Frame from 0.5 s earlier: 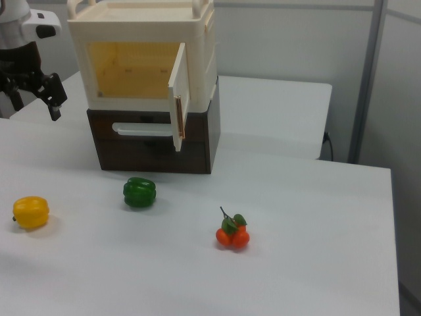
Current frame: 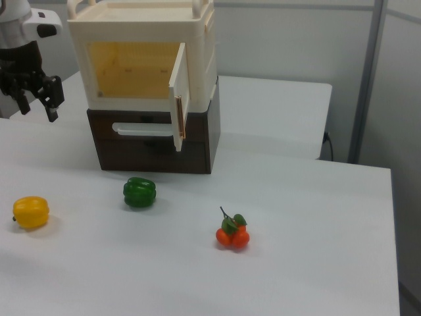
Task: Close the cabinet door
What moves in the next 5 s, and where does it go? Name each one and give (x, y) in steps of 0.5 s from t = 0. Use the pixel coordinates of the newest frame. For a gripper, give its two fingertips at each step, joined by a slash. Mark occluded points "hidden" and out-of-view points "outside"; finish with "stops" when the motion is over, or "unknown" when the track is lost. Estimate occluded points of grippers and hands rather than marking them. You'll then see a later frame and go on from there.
cream cabinet door with copper handle: (180, 94) (180, 94) (180, 94) (180, 94) (180, 94) (180, 94) (170, 93) (159, 90) (148, 85) (139, 80) (138, 75)
gripper: (56, 119)/(26, 111) (43, 119)/(43, 119) (63, 136)/(62, 136) (126, 155)/(125, 155) (191, 149)/(190, 149) (228, 131)/(227, 131) (210, 122)/(209, 122) (185, 121)/(185, 121) (153, 112)/(152, 112) (130, 104)/(130, 103) (125, 89)/(124, 89)

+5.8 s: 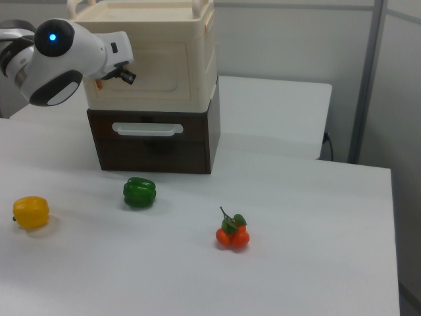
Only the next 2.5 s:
gripper: (125, 75)/(125, 74) (125, 73)/(125, 73) (116, 94)/(116, 94) (97, 139)/(77, 131) (49, 123)/(15, 112) (34, 116)/(1, 108)

